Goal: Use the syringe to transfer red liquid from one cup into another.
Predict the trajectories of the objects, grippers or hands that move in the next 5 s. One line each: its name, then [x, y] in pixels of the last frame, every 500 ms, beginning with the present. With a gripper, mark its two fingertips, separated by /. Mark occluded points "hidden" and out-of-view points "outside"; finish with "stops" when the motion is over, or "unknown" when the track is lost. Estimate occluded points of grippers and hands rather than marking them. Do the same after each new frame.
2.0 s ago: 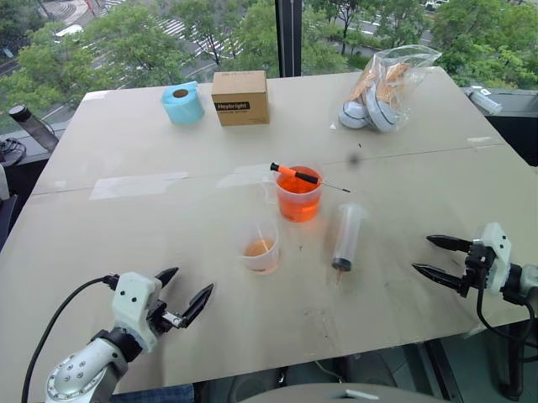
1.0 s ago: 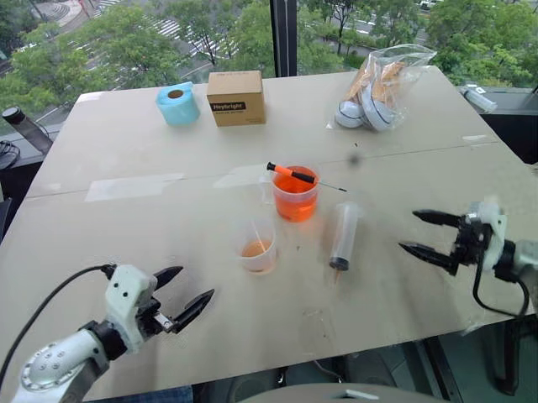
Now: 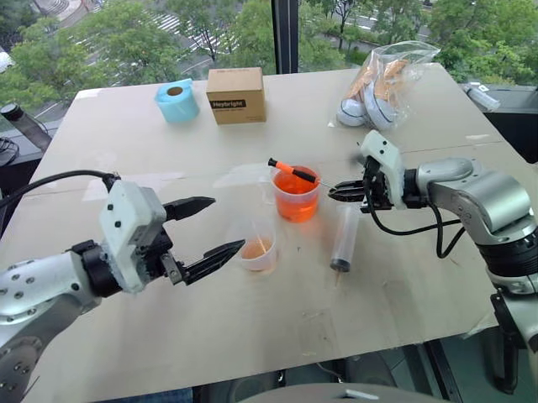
orange and black screwdriver: [302, 175] [371, 148] [446, 180] hidden [523, 220] [523, 223] hidden hidden [521, 217] stops
large clear plastic syringe: [345, 240] [350, 241] [344, 240] [346, 240] [330, 236] [329, 233] [367, 206] [333, 133] [286, 115] [282, 126] [281, 132]
left gripper: [215, 200]/[245, 241] [244, 159]/[277, 198] [276, 163]/[304, 201] [251, 175]/[274, 213] [243, 187]/[266, 227] [242, 184]/[266, 222] [245, 186]/[269, 224] [206, 76]/[233, 113] [224, 47]/[247, 85] [248, 67]/[270, 99] [261, 76]/[273, 92]
right gripper: [334, 186]/[328, 194] [398, 168]/[390, 175] [464, 187]/[442, 198] [375, 195]/[353, 207] [327, 219]/[323, 225] [316, 210]/[312, 216] [351, 178]/[346, 185] [328, 93]/[306, 116] [281, 74]/[255, 99] [278, 89]/[255, 113] [276, 94]/[252, 116]

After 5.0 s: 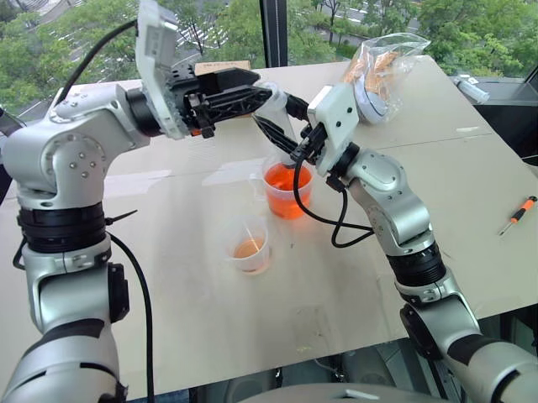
large clear plastic syringe: [281, 132] [279, 133] [277, 136] [280, 137] [284, 137] [281, 135] [277, 129] [281, 67] [257, 121] [233, 176] [230, 193]
left gripper: [261, 76]/[273, 92] [266, 84]/[278, 102] [266, 87]/[277, 104] [270, 88]/[282, 103] [274, 86]/[286, 99] [269, 74]/[283, 87] [233, 6]/[265, 20] [220, 0]/[248, 0] [223, 29]/[246, 43] [225, 57]/[245, 85] [228, 98]/[245, 133]
right gripper: [276, 94]/[252, 116] [274, 98]/[252, 121] [272, 102]/[250, 123] [277, 106]/[255, 125] [283, 109]/[261, 126] [282, 113]/[261, 128] [278, 103]/[256, 121] [297, 35]/[263, 39] [267, 92]/[236, 104] [236, 148]/[208, 169] [232, 166]/[205, 189]

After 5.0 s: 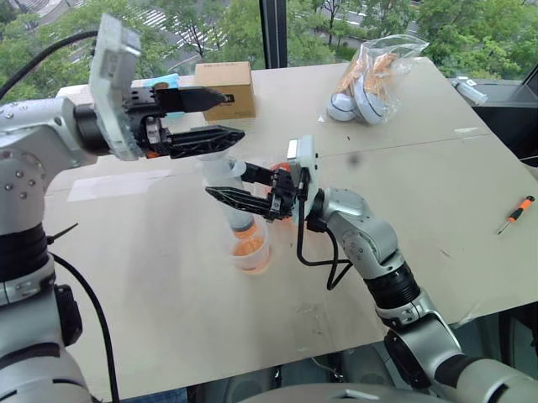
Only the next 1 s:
large clear plastic syringe: [230, 193] [236, 198] [238, 179]
left gripper: [228, 98]/[245, 133] [229, 111]/[248, 149] [230, 81]/[248, 115]
right gripper: [232, 166]/[205, 189] [236, 160]/[209, 181] [242, 143]/[212, 158]

